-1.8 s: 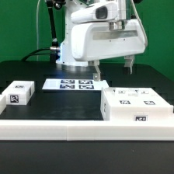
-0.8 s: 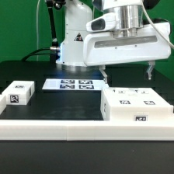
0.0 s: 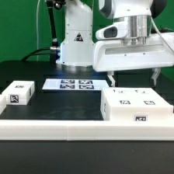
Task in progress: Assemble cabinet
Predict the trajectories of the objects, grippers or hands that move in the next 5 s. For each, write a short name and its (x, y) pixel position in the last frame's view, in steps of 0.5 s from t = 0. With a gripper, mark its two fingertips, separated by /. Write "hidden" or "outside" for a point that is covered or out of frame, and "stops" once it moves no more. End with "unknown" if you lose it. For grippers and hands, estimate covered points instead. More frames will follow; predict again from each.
white cabinet body with two doors: (135, 104) (135, 104) (135, 104) (135, 104) (135, 104) (135, 104) (134, 104) (134, 102) (135, 99) (135, 96) (137, 94)
gripper: (118, 88)/(150, 86) (111, 95)/(142, 94) (108, 99)/(139, 98) (103, 103)/(134, 102) (104, 103)/(135, 102) (105, 104)/(136, 103) (116, 104)/(125, 103) (121, 104)/(121, 104) (121, 100)/(121, 100) (125, 82)/(125, 82) (125, 81)/(125, 81)

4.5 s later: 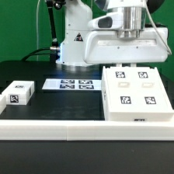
white cabinet body with two doors: (135, 96) (137, 94) (138, 92) (137, 91) (136, 90) (136, 90) (135, 90) (136, 91) (137, 93) stops
gripper: (125, 82)/(125, 82) (125, 81)/(125, 81) (129, 73)/(129, 73) (129, 73)/(129, 73) (128, 65)/(128, 65) (129, 65)/(129, 65) (129, 57)/(129, 57) (129, 58)/(129, 58) (120, 59)/(138, 58) (112, 59)/(146, 58) (100, 65)/(133, 64)

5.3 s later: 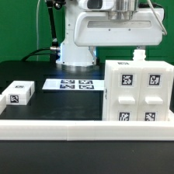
white rectangular cabinet top: (18, 92) (18, 92) (18, 92) (18, 92) (18, 92) (18, 92) (18, 92) (20, 92) (30, 79) (46, 58) (80, 48)
gripper: (99, 65)/(132, 64) (79, 67)/(111, 66) (41, 71)/(74, 71) (22, 72)/(54, 72) (0, 78)/(32, 78) (3, 83)/(34, 83) (3, 90)/(34, 90) (9, 90)/(30, 90) (9, 90)/(30, 90) (24, 63)/(47, 63) (68, 39)/(93, 40)

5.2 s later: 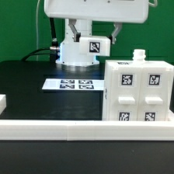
white rectangular cabinet top: (95, 46) (95, 48) (118, 37) (131, 40) (142, 44) (143, 49) (142, 52) (142, 52) (139, 52) (140, 52) (143, 53)
gripper: (81, 43)/(108, 45) (80, 44)/(107, 46) (107, 28)/(136, 29) (123, 33)/(153, 34) (126, 39)/(156, 40) (124, 47)/(153, 48) (124, 49)/(153, 49) (124, 49)/(153, 49) (125, 48)/(155, 50) (127, 47)/(155, 51) (135, 48)/(154, 52)

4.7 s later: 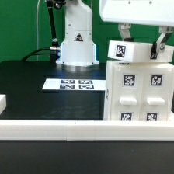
gripper: (131, 48)/(155, 51) (138, 48)/(152, 52) (146, 48)/(146, 52) (149, 46)/(151, 51) (152, 35)/(158, 38) (143, 37)/(172, 39) (136, 38)/outside (136, 39)/outside (140, 43)/(168, 40) (137, 52)/(155, 48) (138, 53)/(151, 50)

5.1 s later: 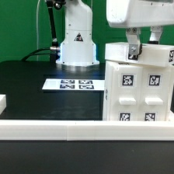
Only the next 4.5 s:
white rectangular cabinet top: (141, 54) (143, 54) (145, 55) (143, 55) (144, 55) stops
gripper: (137, 53)/(151, 50) (134, 53)/(154, 51) (129, 52)/(159, 52) (128, 52)/(158, 53) (131, 52)/(152, 54) (135, 52)/(147, 54) (137, 46)/(155, 47) (138, 43)/(159, 43) (129, 42)/(170, 40) (125, 40)/(171, 37)

